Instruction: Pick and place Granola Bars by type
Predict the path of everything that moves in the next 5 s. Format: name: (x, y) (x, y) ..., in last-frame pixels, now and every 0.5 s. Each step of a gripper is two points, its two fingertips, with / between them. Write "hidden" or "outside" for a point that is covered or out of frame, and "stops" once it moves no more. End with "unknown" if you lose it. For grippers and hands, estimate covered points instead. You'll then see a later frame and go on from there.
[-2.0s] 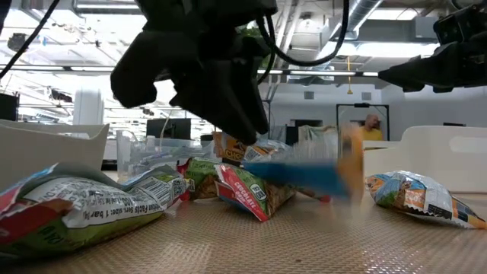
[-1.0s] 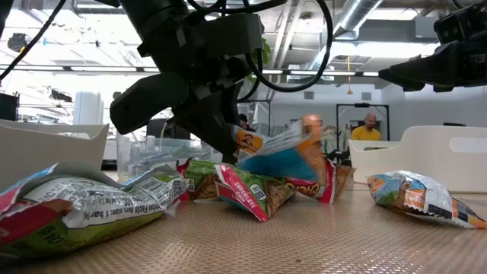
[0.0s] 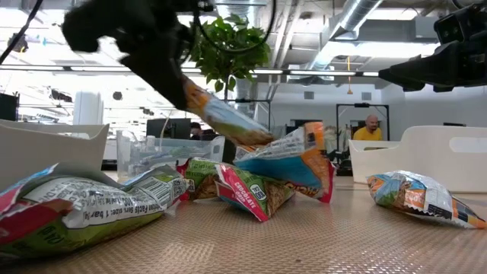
orange and light blue granola bar: (227, 116) (185, 114) (133, 102) (86, 85) (56, 78) (41, 90) (29, 109) hidden hidden hidden hidden
blue and orange granola bar: (288, 160) (292, 163) (292, 166) (291, 167) stops
robot's left gripper: (185, 109)/(185, 109) (130, 101)/(130, 101) (106, 75)/(106, 75) (36, 51)/(36, 51) (29, 24)/(29, 24) (3, 68)/(3, 68) outside (3, 97)/outside outside outside outside

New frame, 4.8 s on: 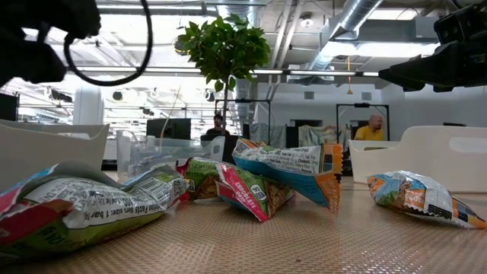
blue and orange granola bar: (291, 170) (291, 170) (291, 171) (291, 172) (291, 170) (293, 164) (294, 163) (254, 145) (135, 109) (66, 101) (55, 115)
robot's left gripper: outside (25, 114)/outside (96, 102)/(48, 95) (164, 106)/(130, 104) (237, 126)/(220, 134) (272, 149)/(247, 174) (270, 158)/(250, 174) (249, 155)/(247, 156) (129, 115)/(128, 115) (28, 71)/(27, 71) outside

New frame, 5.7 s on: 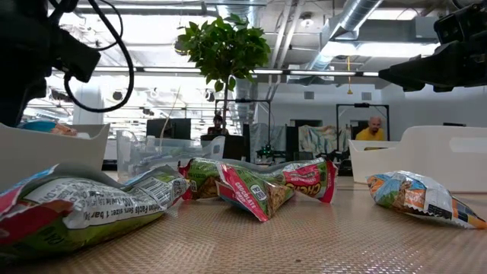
green and red Chewy granola bar: (258, 180) (258, 180) (258, 180) (258, 180) (258, 180) (258, 180) (298, 153) (338, 110) (364, 99) (372, 123) (377, 134)
red and green chocolate chip granola bar: (255, 192) (255, 192) (255, 192) (255, 192) (255, 192) (255, 191) (280, 185) (278, 188) (269, 191) stops
robot's left gripper: (3, 140)/(0, 137) (17, 131)/(2, 121) (26, 117)/outside (156, 119)/(121, 110) (250, 148)/(233, 158) (248, 179)/(234, 195) (268, 177)/(263, 184) (335, 99)/(336, 103) (354, 98)/(353, 103) (362, 125)/(360, 129) (376, 125)/(373, 133)

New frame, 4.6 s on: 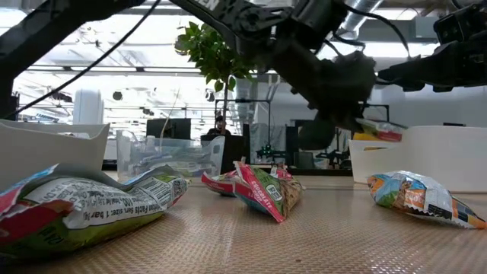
red, green and white granola bar: (236, 183) (236, 183) (236, 183) (236, 183) (236, 183) (236, 183) (236, 182) (236, 182) (237, 182) (279, 157) (322, 120)
robot's left gripper: (366, 126)/(364, 130) (380, 123)/(375, 135) (387, 112)/(381, 134) (345, 124)/(341, 144) (292, 126)/(295, 133) (240, 118)/(261, 120) (226, 157)/(254, 161) (229, 189)/(258, 195) (237, 194)/(256, 198) (284, 180)/(290, 181) (355, 86)/(360, 84)

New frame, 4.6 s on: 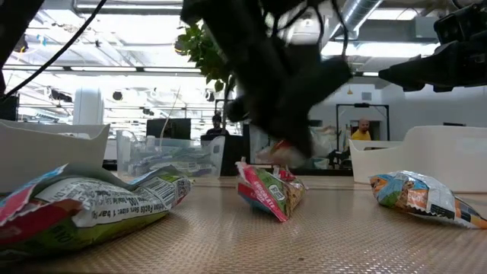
red, green and white granola bar: (288, 152) (330, 112) (357, 104) (377, 112) (391, 123) hidden hidden hidden hidden hidden hidden
robot's left gripper: (302, 159)/(307, 159) (356, 90)/(361, 88) (356, 98)/(361, 95) (390, 112)/(395, 109) (399, 122)/(403, 122) (397, 126)/(411, 125) (379, 134)/(395, 133) (322, 127)/(331, 129) (279, 132)/(307, 130) (269, 179)/(308, 177) (261, 185)/(303, 184)

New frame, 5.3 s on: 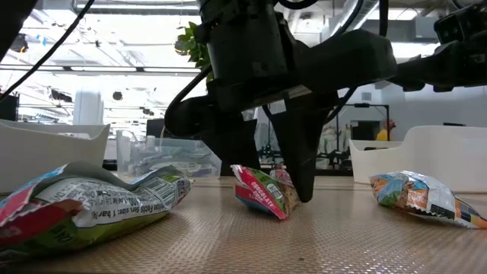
red and green chocolate chip granola bar: (268, 191) (293, 164) (321, 136) (356, 116) (372, 130) (375, 131) (376, 148) stops
robot's left gripper: (257, 202)/(298, 204) (271, 207)/(294, 209) (326, 126)/(330, 126) (362, 122)/(365, 121) (382, 125)/(384, 124) (381, 119)/(390, 115) (360, 136)/(386, 130) (334, 134)/(362, 129) (239, 160)/(259, 155) (150, 173)/(159, 149) (183, 111)/(101, 130)

